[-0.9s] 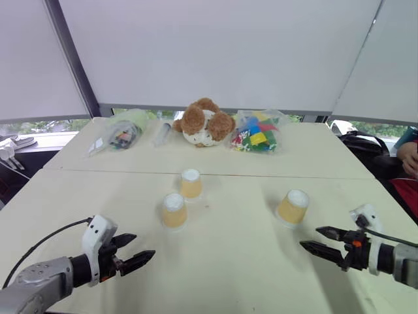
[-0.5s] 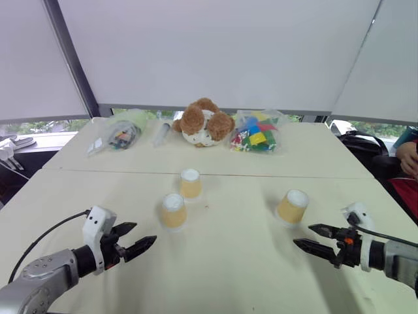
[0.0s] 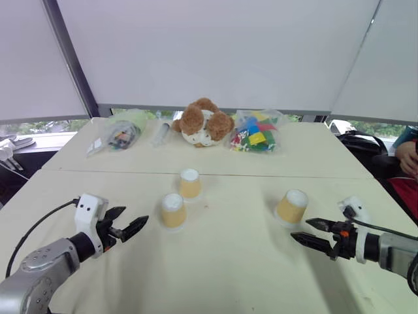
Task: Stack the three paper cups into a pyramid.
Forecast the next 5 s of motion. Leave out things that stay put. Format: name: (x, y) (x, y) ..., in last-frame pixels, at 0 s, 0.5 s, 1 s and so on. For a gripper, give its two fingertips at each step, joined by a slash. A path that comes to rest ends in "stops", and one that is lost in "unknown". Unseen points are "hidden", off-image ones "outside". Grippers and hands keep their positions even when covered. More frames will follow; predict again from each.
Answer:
yellow paper cup: (174, 212) (176, 212) (176, 211) (211, 223) (228, 229) stops
yellow paper cup: (191, 185) (192, 185) (192, 185) (195, 185) (195, 184) (195, 184) (195, 184) (195, 184) (192, 196) (191, 210) (198, 219)
left gripper: (126, 207)/(149, 217) (159, 196)/(180, 212) (172, 197)/(188, 205) (211, 204)/(227, 221) (232, 203)/(246, 228) (223, 190)/(239, 213) (211, 182)/(227, 197) (200, 174)/(215, 182) (195, 180)/(208, 191) (194, 190)/(206, 205) (201, 199)/(213, 216)
right gripper: (305, 221)/(290, 234) (295, 208)/(283, 226) (289, 210)/(277, 228) (299, 220)/(287, 237) (302, 224)/(288, 242) (301, 219)/(286, 237) (299, 215)/(284, 231) (297, 210)/(281, 226) (302, 206)/(285, 222) stops

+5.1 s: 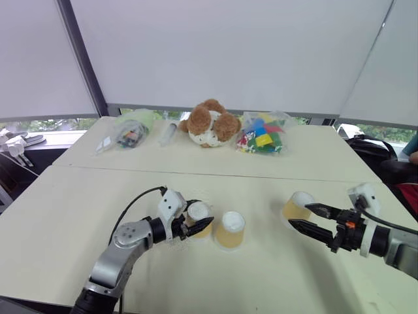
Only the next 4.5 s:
yellow paper cup: (298, 210) (298, 210) (298, 210) (295, 207) (289, 202) (270, 171) (219, 194) (212, 209) (214, 203) (213, 203)
left gripper: (202, 201)/(214, 218) (190, 207)/(205, 233) (178, 215)/(191, 245) (180, 210)/(193, 241) (175, 211)/(189, 241) (163, 212)/(178, 239) (157, 215)/(173, 241) (161, 215)/(178, 241) (163, 217)/(180, 242) (164, 215)/(181, 241)
right gripper: (304, 205)/(288, 220) (310, 199)/(292, 212) (316, 191)/(296, 201) (315, 195)/(294, 205) (305, 188)/(285, 197) (282, 157)/(265, 170) (226, 172)/(212, 191) (217, 186)/(204, 208) (219, 181)/(206, 202) (217, 180)/(201, 209)

